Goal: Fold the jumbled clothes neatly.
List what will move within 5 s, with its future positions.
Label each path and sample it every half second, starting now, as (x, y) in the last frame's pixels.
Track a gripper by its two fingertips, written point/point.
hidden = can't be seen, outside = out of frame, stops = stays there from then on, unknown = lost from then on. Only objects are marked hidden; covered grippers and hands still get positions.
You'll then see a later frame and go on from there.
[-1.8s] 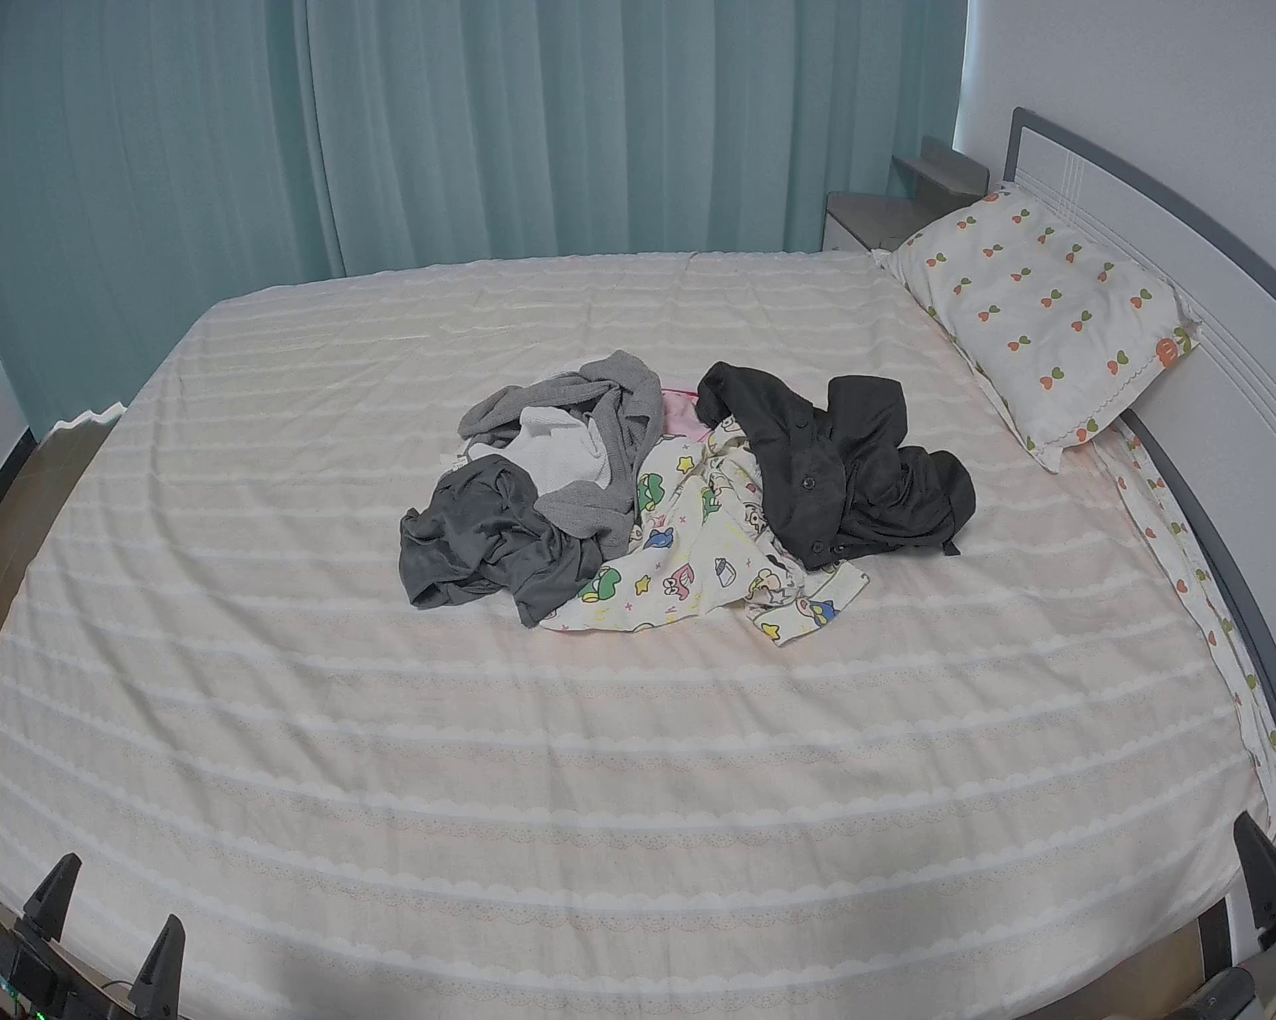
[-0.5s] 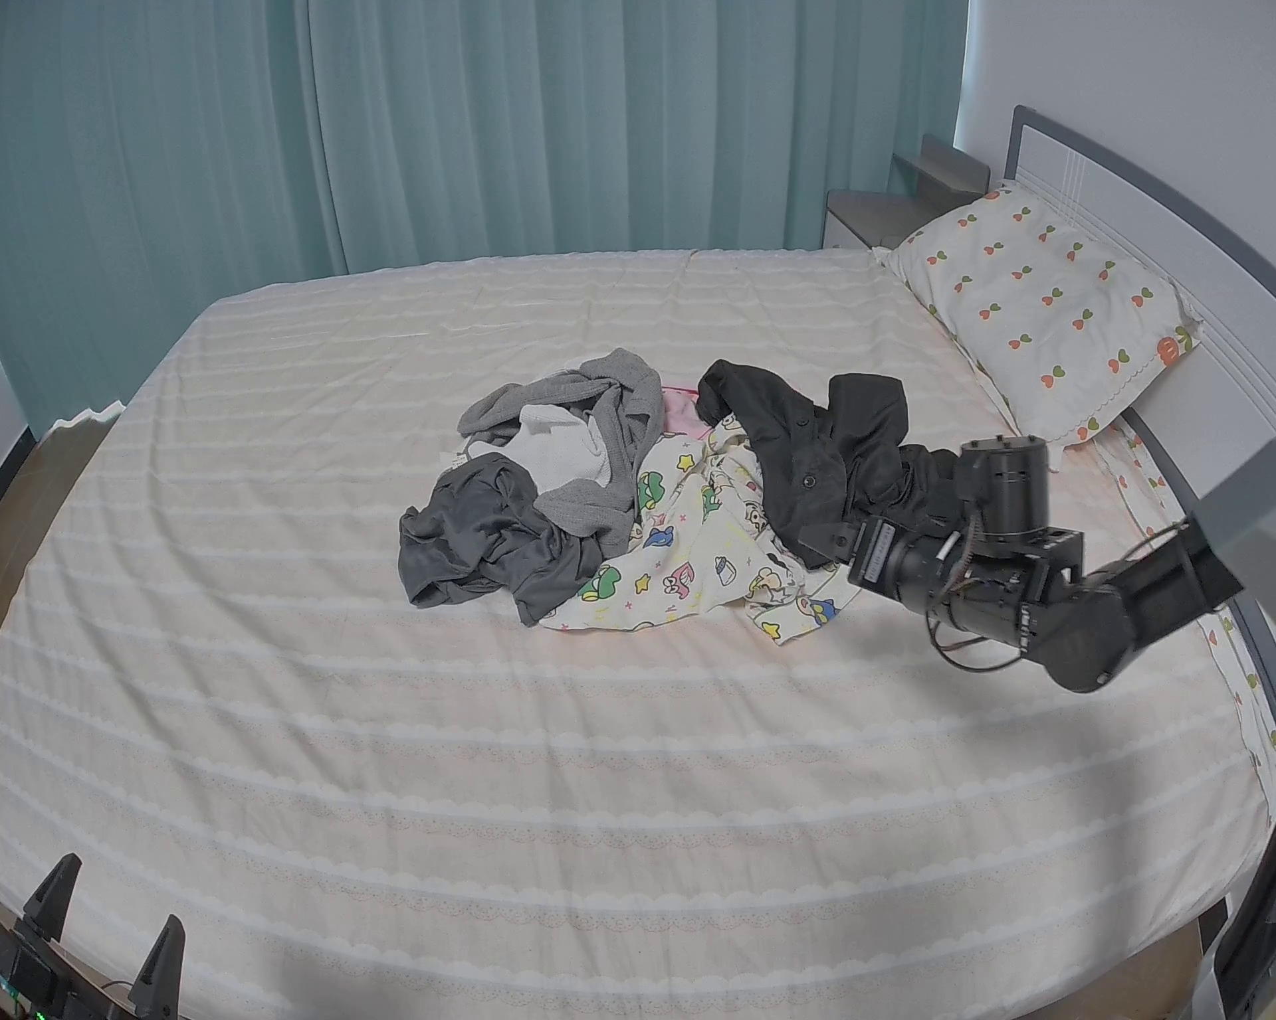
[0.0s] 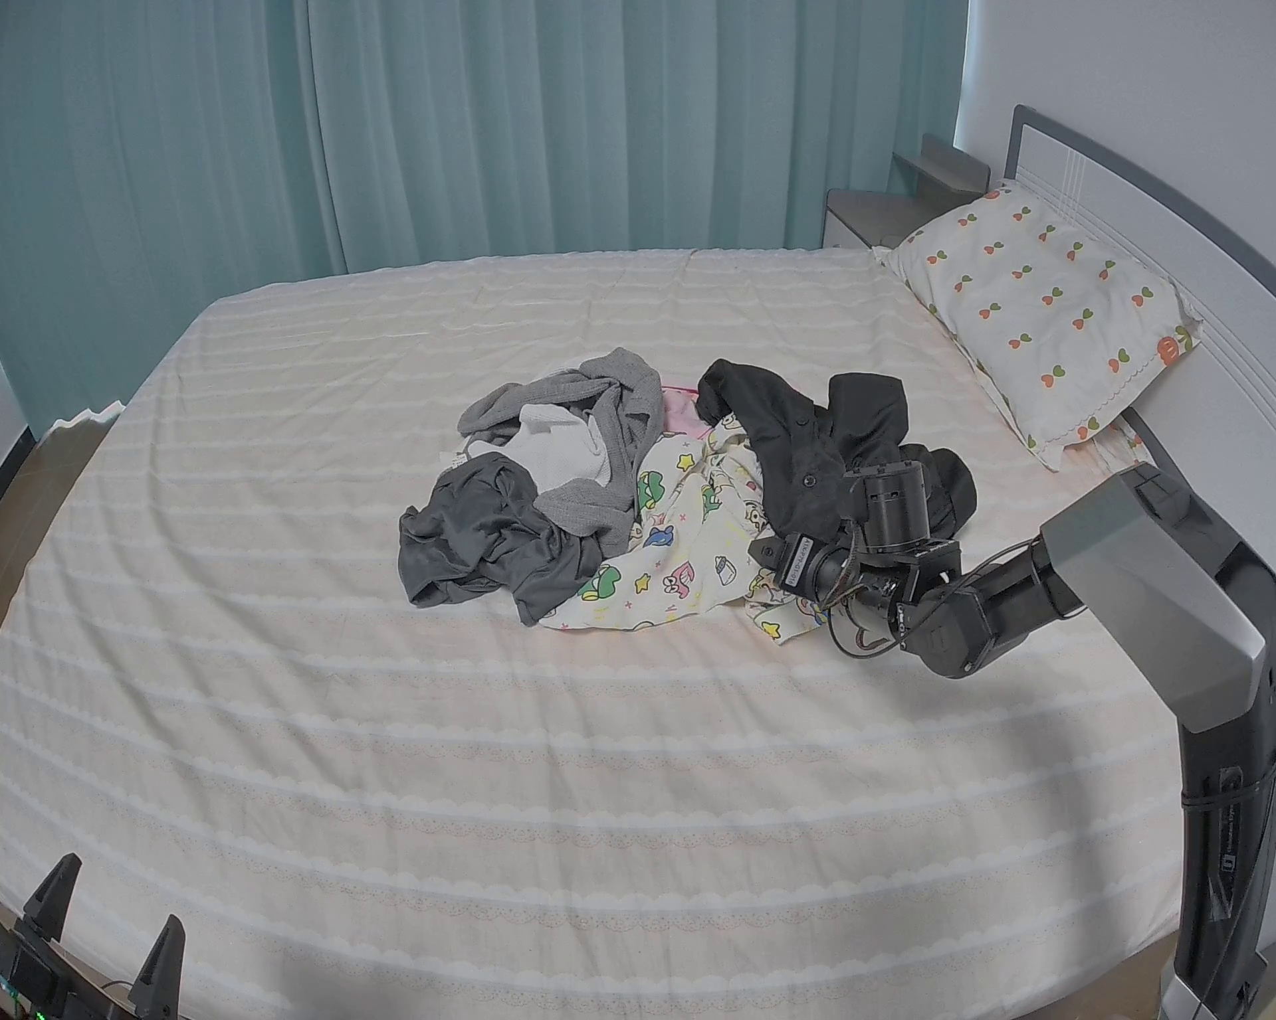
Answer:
white cartoon-print pajama shirt: (694, 538) (694, 538) (694, 539) (695, 546) (703, 588) (714, 637) (702, 663) stops
robot's right gripper: (757, 549)/(835, 581) (735, 552)/(812, 581) (752, 555)/(765, 560) (767, 599)/(771, 600) (803, 639)/(807, 640) (727, 718)/(732, 718) (589, 818)/(689, 811) (751, 788)/(831, 792) (770, 738)/(842, 744) (782, 737)/(852, 736) (759, 767)/(825, 750)

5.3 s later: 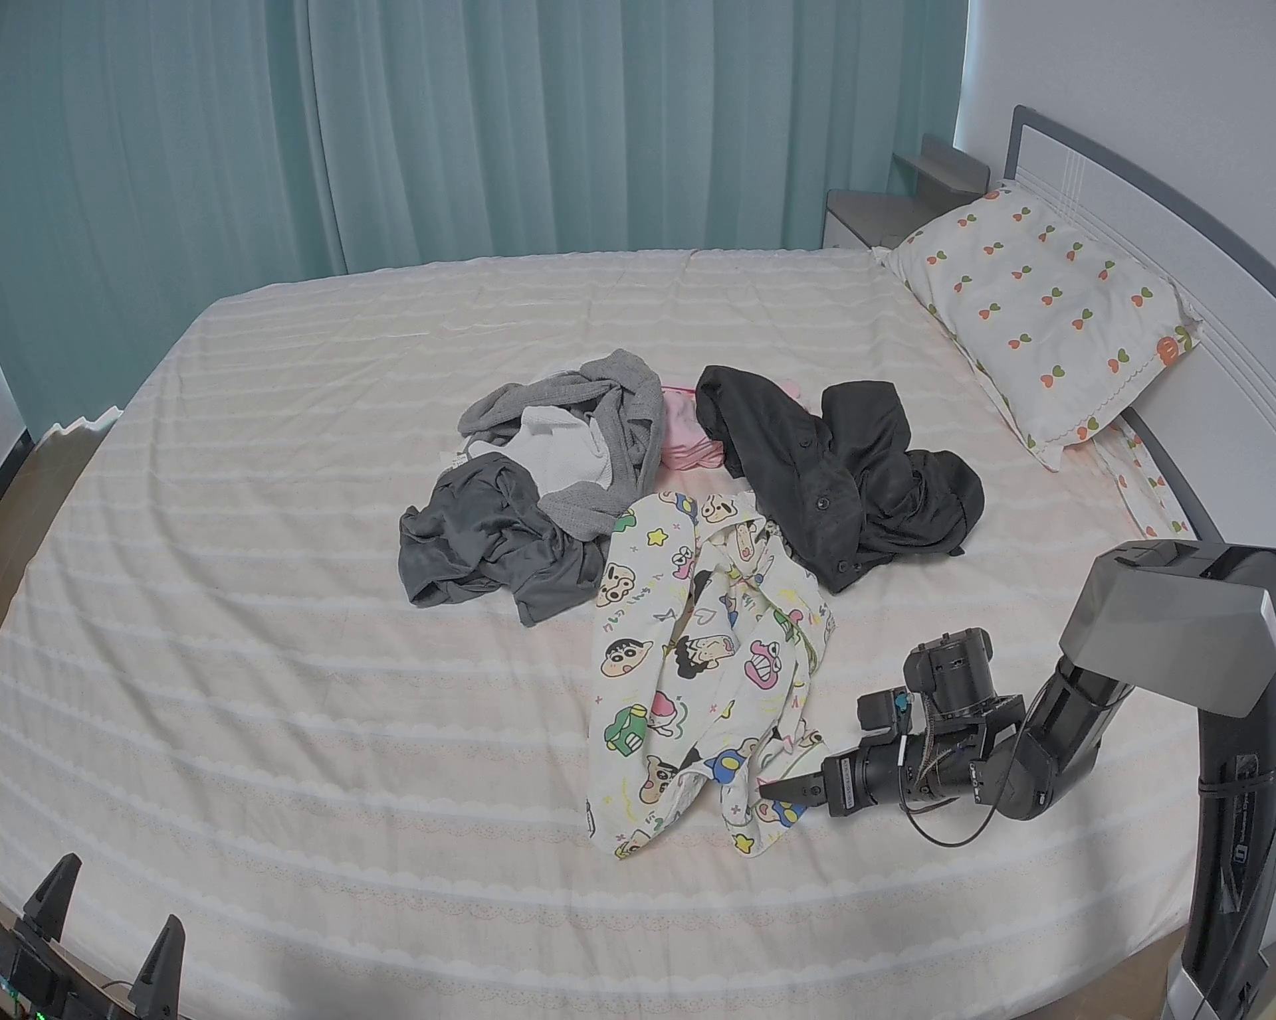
white cartoon-print pajama shirt: (702, 667) (702, 667) (712, 675) (728, 700) (728, 701) (728, 701) (726, 699) (724, 680) (724, 653) (732, 630) (718, 618)
robot's left gripper: (78, 859)/(172, 916) (78, 859)/(172, 916) (76, 857)/(169, 914) (75, 857)/(169, 914) (75, 856)/(171, 916) (75, 855)/(172, 916) (76, 854)/(176, 920) (55, 835)/(146, 898) (108, 735)/(185, 840) (427, 818)/(501, 945) (491, 796)/(591, 893)
robot's right gripper: (763, 789)/(819, 771) (783, 783)/(786, 782) (833, 799)/(837, 797) (829, 908)/(857, 893) (845, 835)/(910, 820) (775, 841)/(851, 819) (787, 851)/(792, 849) (800, 770)/(804, 769) (806, 666)/(809, 666) (744, 448)/(747, 450) (668, 342)/(673, 346)

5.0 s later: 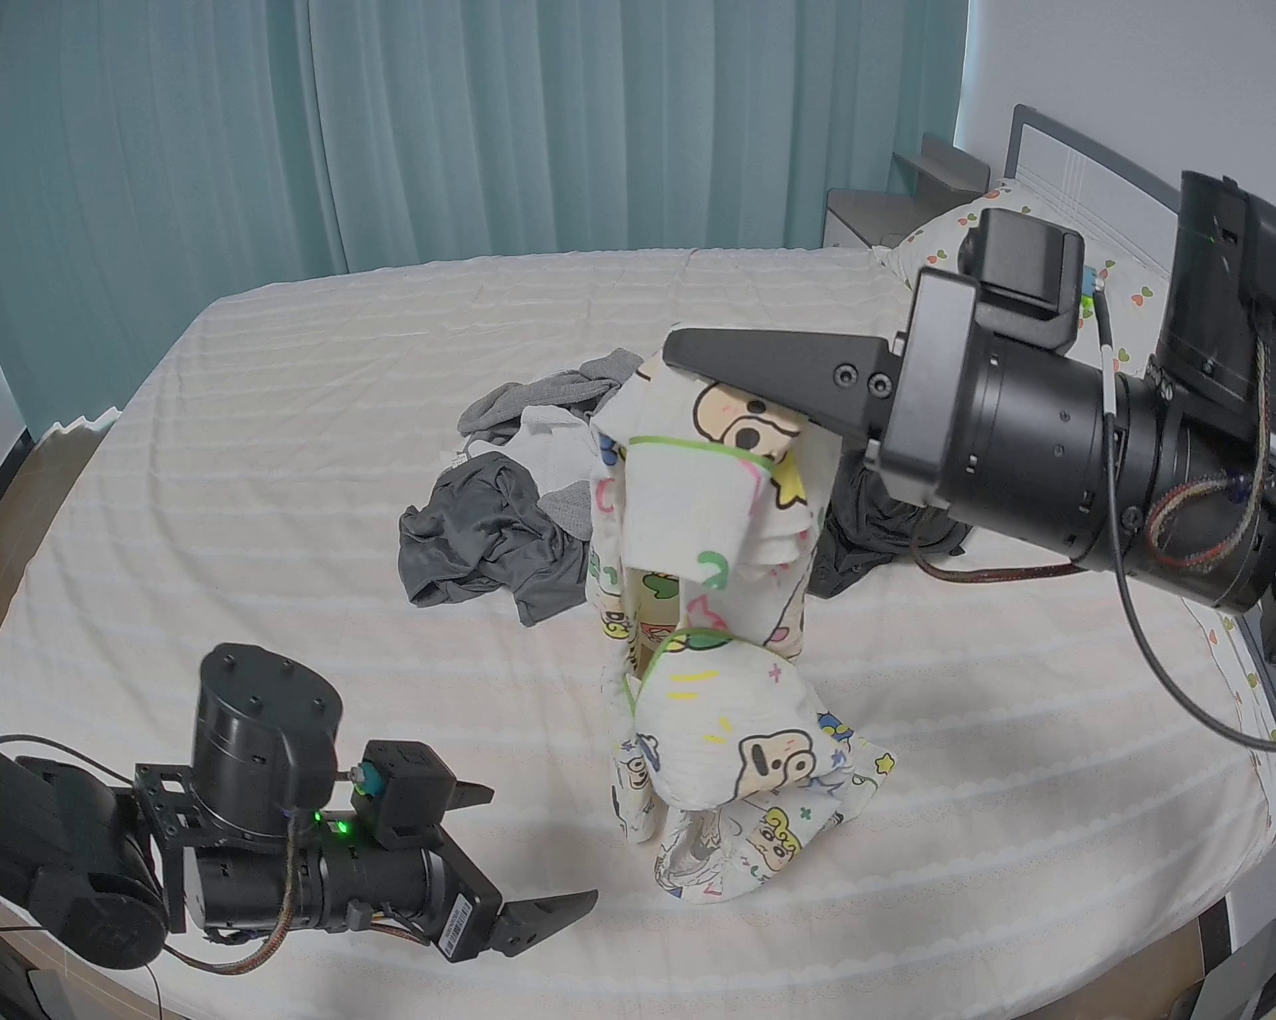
white cartoon-print pajama shirt: (718, 618) (728, 615) (736, 616) (747, 609) (753, 595) (778, 580) (820, 593) (829, 596) (816, 577) (806, 561) (808, 556)
robot's left gripper: (491, 796)/(591, 893) (528, 745)/(643, 807) (526, 691)/(657, 719) (572, 665)/(705, 684) (584, 719)/(703, 742) (635, 736)/(673, 743) (546, 616)/(551, 616) (476, 315)/(483, 313) (469, 181)/(476, 178) (450, 382)/(457, 380) (442, 414)/(448, 412)
robot's right gripper: (668, 342)/(673, 346) (683, 334)/(688, 338) (685, 349)/(690, 353) (706, 323)/(710, 327) (722, 292)/(726, 297) (751, 281)/(755, 286) (910, 319)/(913, 323) (969, 235)/(971, 240) (992, 171)/(993, 176) (1015, 204)/(1015, 209) (1029, 246)/(1029, 251)

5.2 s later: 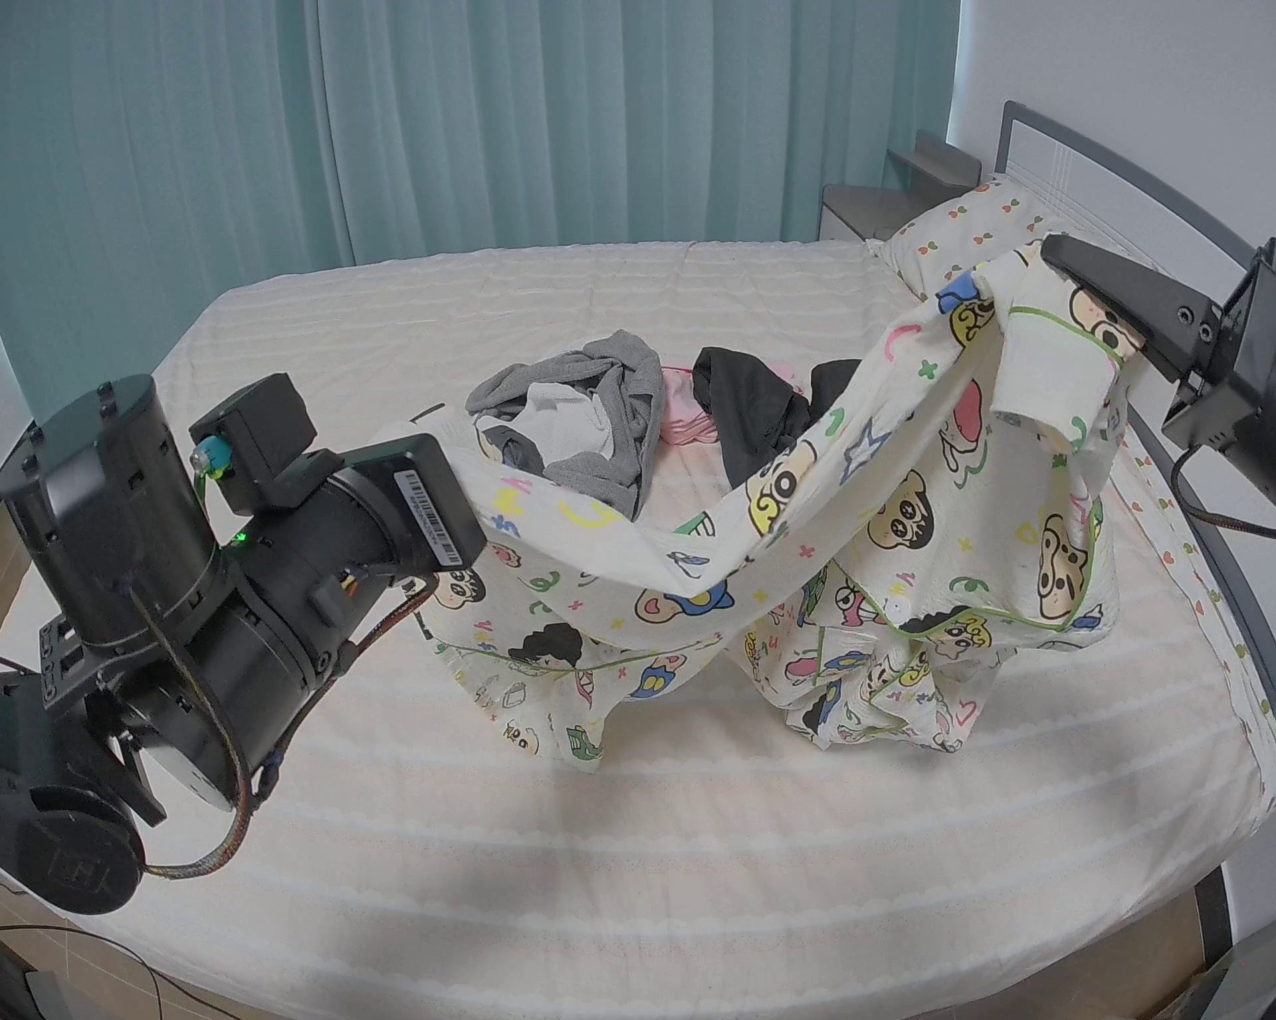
white cartoon-print pajama shirt: (809, 554) (815, 570) (811, 585) (799, 600) (788, 616) (781, 623) (791, 628) (823, 628) (831, 680) (826, 713) (816, 738)
robot's left gripper: (443, 419)/(450, 418) (446, 422)/(453, 420) (465, 425)/(472, 424) (467, 418)/(474, 417) (473, 425)/(480, 423) (479, 423)/(485, 420) (479, 433)/(485, 431) (439, 408)/(446, 406) (399, 475)/(406, 474) (344, 475)/(350, 474) (369, 555)/(375, 554)
robot's right gripper: (1050, 241)/(1049, 246) (1074, 247)/(1073, 252) (1096, 237)/(1094, 242) (1102, 241)/(1101, 246) (1057, 316)/(1057, 320) (1028, 347)/(1028, 351) (1046, 339)/(1046, 343) (1139, 303)/(1136, 307) (1220, 347)/(1214, 351) outside (1263, 454)/(1255, 458)

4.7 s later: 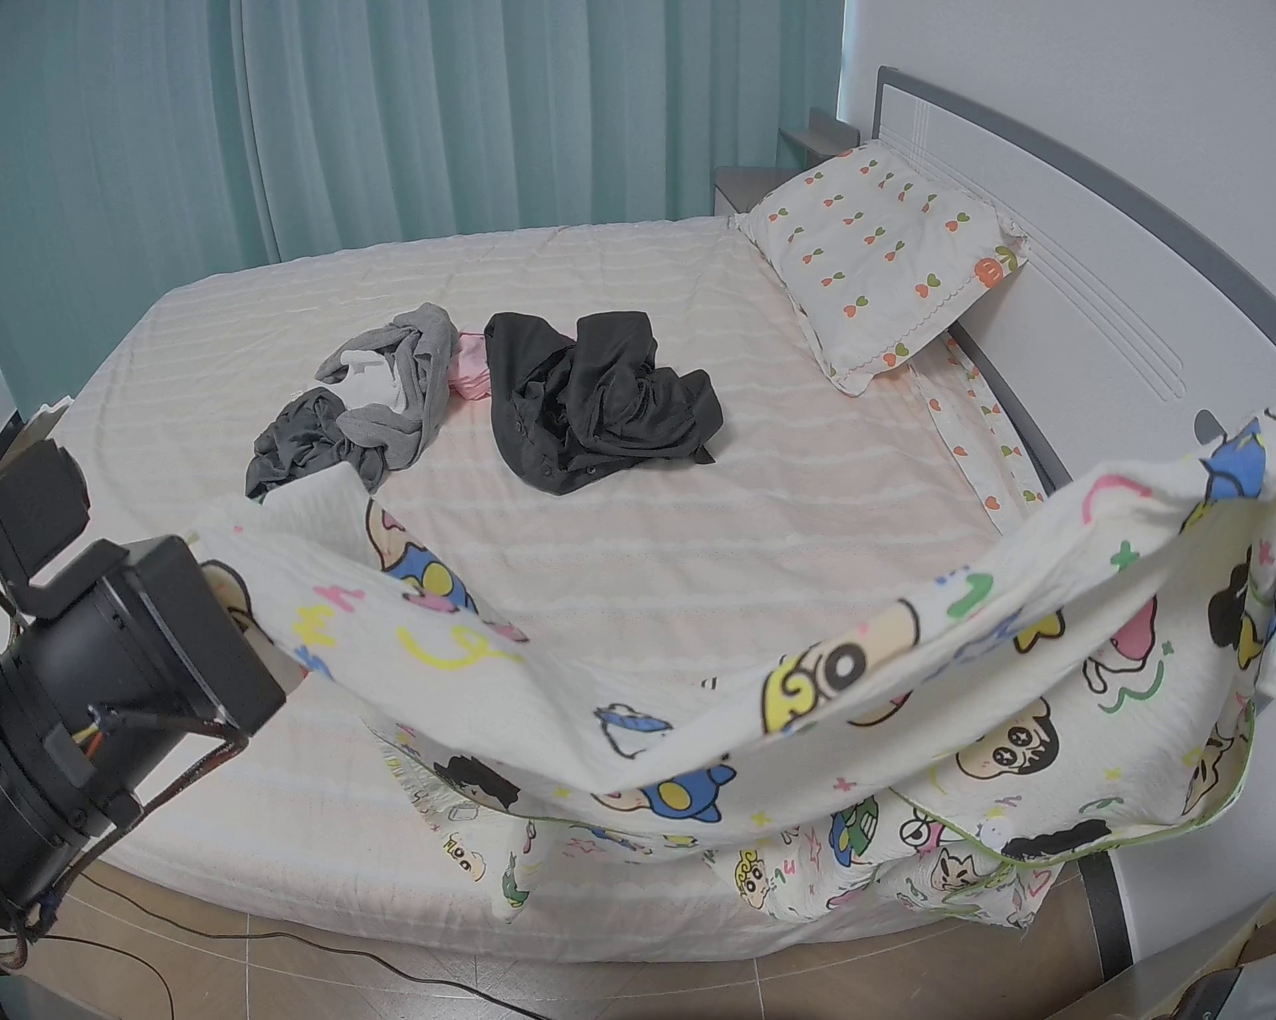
white cartoon-print pajama shirt: (825, 727) (810, 745) (779, 747) (743, 745) (707, 743) (698, 732) (696, 717) stops
robot's left gripper: (339, 480)/(345, 479) (398, 577)/(404, 577) (464, 530)/(469, 529) (493, 535)/(498, 534) (519, 547)/(523, 546) (445, 546)/(525, 509) (392, 544)/(467, 506) (380, 559)/(449, 511) (376, 617)/(439, 547) (360, 738)/(405, 647) (394, 785)/(447, 705)
robot's right gripper: outside (1179, 466)/(1175, 470) (975, 441)/(975, 443) (873, 440)/(875, 442) (835, 479)/(838, 481) (810, 457)/(869, 494) (835, 468)/(887, 513) (885, 446)/(910, 519) (954, 548)/(985, 616) (948, 679)/(984, 721) (919, 700)/(959, 735)

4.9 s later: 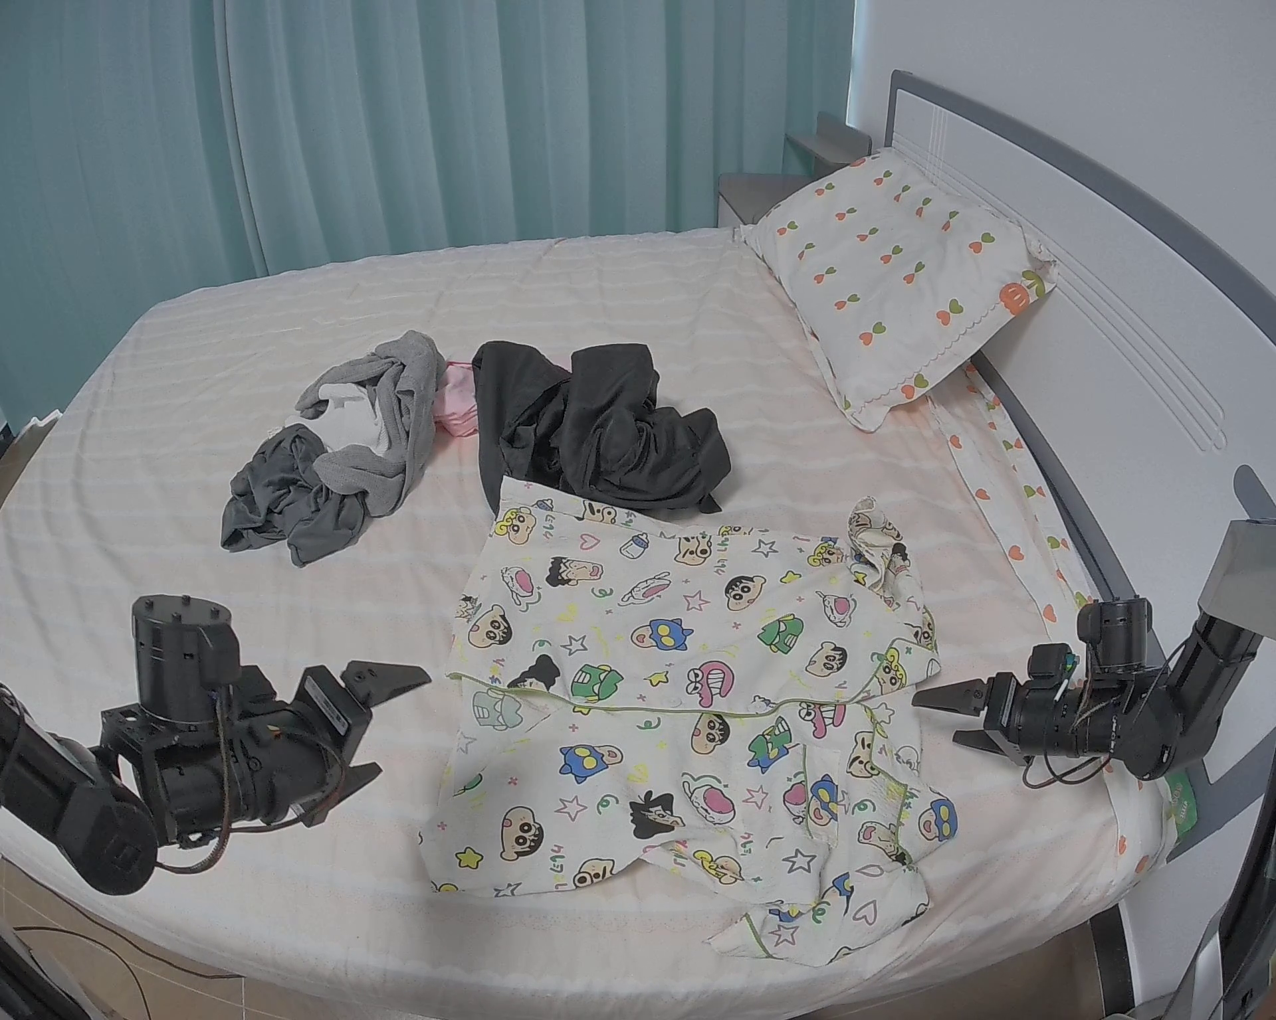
robot's left gripper: (377, 765)/(423, 678) (410, 782)/(478, 723) (424, 843)/(501, 797) (416, 865)/(494, 822) (431, 854)/(501, 805) (439, 778)/(442, 775) (453, 677)/(457, 675) (442, 684)/(447, 683) (414, 642)/(419, 641) (383, 633)/(463, 611) (390, 712)/(464, 690)
robot's right gripper: (916, 700)/(956, 736) (940, 700)/(978, 732) (948, 709)/(985, 740) stops

